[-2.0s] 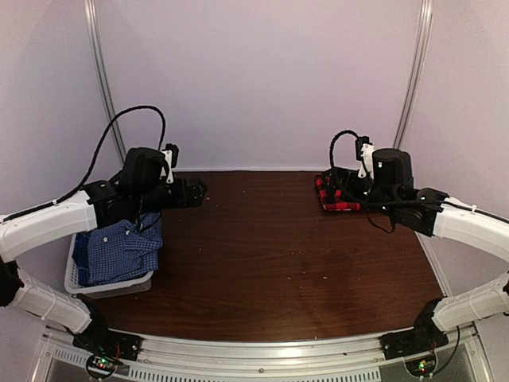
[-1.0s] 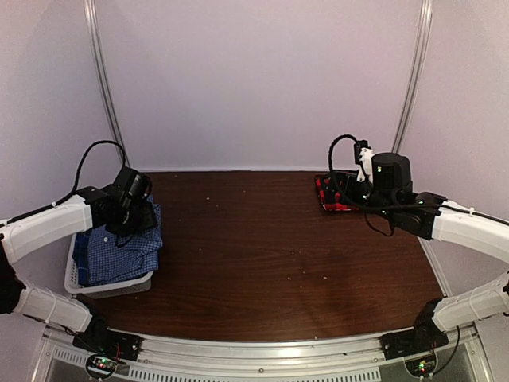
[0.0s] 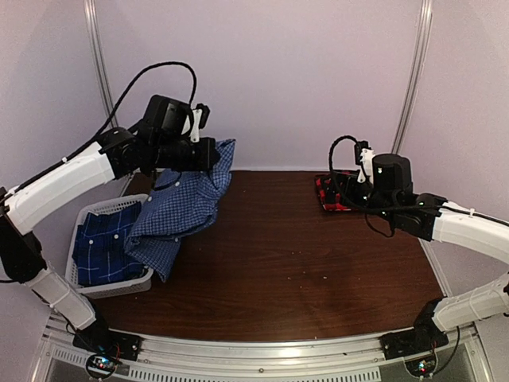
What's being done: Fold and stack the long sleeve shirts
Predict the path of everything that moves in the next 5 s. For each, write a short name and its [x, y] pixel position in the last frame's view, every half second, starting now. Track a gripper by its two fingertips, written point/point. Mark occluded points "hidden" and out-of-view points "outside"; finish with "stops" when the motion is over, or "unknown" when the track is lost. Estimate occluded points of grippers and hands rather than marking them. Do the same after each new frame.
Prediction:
blue checked long sleeve shirt: [180, 205] [295, 214] [291, 236] [291, 238] [291, 238] [291, 238] [297, 239] [293, 228] [289, 189] [291, 138] [283, 221]
robot's left gripper: [219, 158]/[219, 158] [277, 114]/[277, 114] [218, 184]/[235, 176] [208, 205]/[227, 197] [224, 257]/[245, 249] [242, 254]/[260, 247] [252, 247]/[252, 247] [224, 215]/[224, 214] [200, 118]/[200, 118] [170, 40]/[171, 40] [179, 117]/[184, 116]
robot's right gripper: [322, 179]/[350, 184] [337, 163]/[366, 170] [314, 185]/[342, 186] [292, 220]/[318, 212] [277, 246]/[298, 234] [276, 249]/[294, 238] [283, 238]/[288, 236] [316, 189]/[316, 189] [366, 118]/[366, 118] [429, 52]/[429, 52] [379, 109]/[383, 110]

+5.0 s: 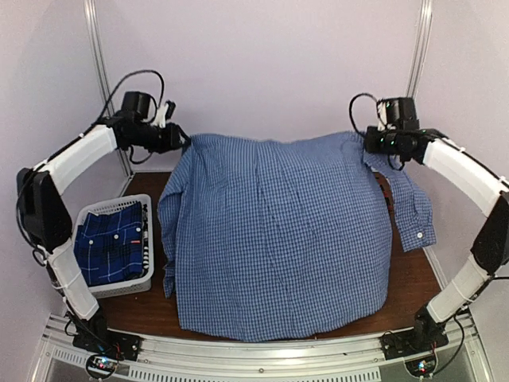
blue checked long sleeve shirt: [282, 232] [269, 268] stops
white laundry basket: [111, 247] [111, 247] [111, 247] [111, 248] [104, 249] [96, 250] stops
navy plaid shirt: [110, 246] [110, 246] [110, 246] [109, 246] [102, 247] [95, 247] stops
robot's left gripper: [183, 144]/[191, 142] [190, 180]/[203, 177] [200, 219]/[214, 216] [180, 239]/[195, 235] [159, 247]/[176, 243] [147, 246]/[164, 241] [156, 224]/[173, 218] [156, 224]/[176, 219] [153, 230]/[175, 228] [161, 230]/[166, 230] [174, 212]/[174, 212]
robot's right gripper: [368, 137]/[376, 139] [343, 184]/[362, 186] [307, 213]/[325, 214] [306, 226]/[323, 227] [312, 232]/[329, 233] [316, 231]/[332, 233] [320, 228]/[337, 230] [322, 228]/[339, 230] [324, 211]/[340, 214] stops

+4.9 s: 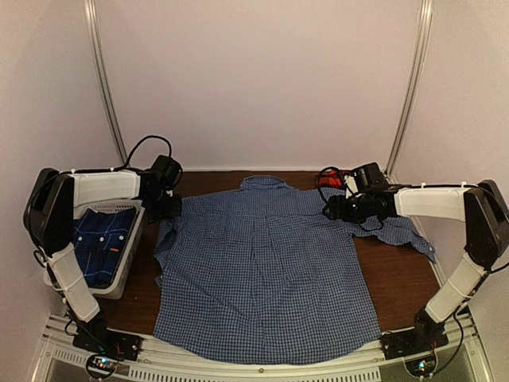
blue checked long sleeve shirt: [271, 267] [275, 268] [278, 269] [280, 270] stops
robot's left gripper: [171, 215]/[172, 215] [241, 205]/[246, 206] [231, 209]/[247, 211] [173, 230]/[189, 228] [156, 267]/[172, 264] [165, 274]/[176, 272] [163, 240]/[164, 240] [183, 175]/[183, 175] [264, 216]/[264, 216] [274, 223]/[285, 228] [225, 216]/[240, 216]
robot's right gripper: [323, 212]/[340, 215] [322, 212]/[339, 215] [321, 213]/[338, 216] [316, 213]/[333, 215] [309, 212]/[326, 214] [307, 214]/[325, 216] [308, 214]/[325, 216] [310, 209]/[328, 211] [310, 206]/[328, 209] [299, 212]/[317, 216] [275, 221]/[297, 220]

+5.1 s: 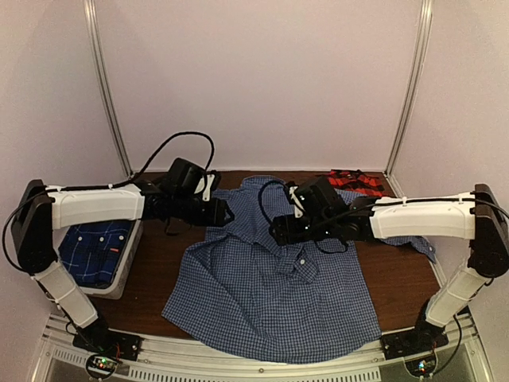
blue checked long sleeve shirt: [282, 271] [282, 271] [282, 271] [282, 271] [282, 271] [282, 271] [284, 266] [285, 261] [293, 262] [298, 264] [299, 266]
robot's left gripper: [220, 218]/[234, 218] [206, 224]/[222, 223] [174, 250]/[191, 247] [157, 270]/[175, 266] [154, 295]/[171, 292] [160, 309]/[171, 308] [168, 310]/[169, 310] [167, 284]/[167, 284] [197, 290]/[197, 290] [257, 307]/[257, 307] [265, 319]/[265, 319]
robot's right gripper: [270, 231]/[294, 228] [272, 265]/[295, 255] [279, 274]/[298, 262] [286, 266]/[295, 262] [285, 240]/[288, 239] [296, 198]/[297, 198] [297, 156]/[298, 156] [303, 113]/[304, 113] [303, 114]/[303, 114] [314, 132]/[315, 133] [325, 149]/[326, 149]

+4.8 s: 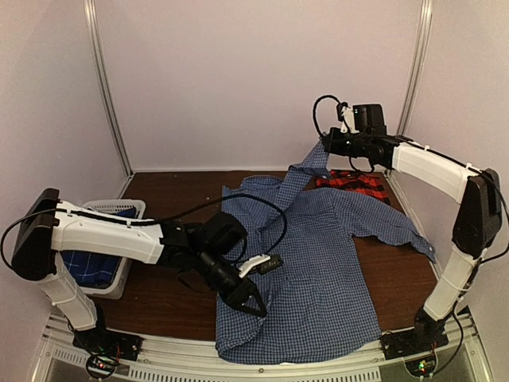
robot's left gripper: [265, 315]/[265, 315] [261, 329]/[261, 329] [261, 333]/[261, 333] [261, 334]/[261, 334] [259, 336]/[259, 336] [258, 337]/[259, 338] [263, 309]/[268, 315] [219, 252]/[229, 251] [208, 258]/[220, 256] stops
robot's right gripper: [324, 141]/[324, 141] [332, 160]/[332, 160] [343, 172]/[344, 172] [351, 176]/[352, 176] [354, 182]/[355, 182] [355, 187]/[356, 188] [341, 202]/[344, 203] [275, 230]/[278, 229] [243, 271]/[246, 269] [237, 295]/[240, 292] [230, 300]/[237, 293]

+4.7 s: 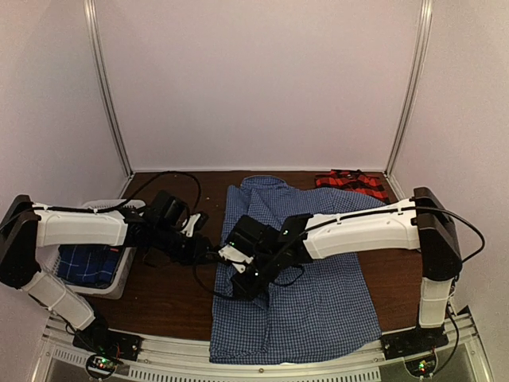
robot's left gripper: [208, 261]/[219, 259] [208, 265]/[219, 263] [222, 280]/[232, 280] [222, 297]/[234, 297] [228, 304]/[234, 305] [230, 300]/[230, 300] [225, 305]/[225, 305] [218, 304]/[226, 305] [229, 246]/[240, 245] [240, 232]/[249, 230] [235, 224]/[244, 221]
robot's right gripper: [235, 296]/[239, 293] [224, 299]/[237, 288] [259, 274]/[272, 269] [271, 236]/[283, 236] [279, 222]/[291, 223] [284, 224]/[296, 226] [275, 232]/[285, 233] [270, 243]/[279, 244] [273, 233]/[282, 235] [297, 214]/[307, 216] [312, 219]/[322, 221]

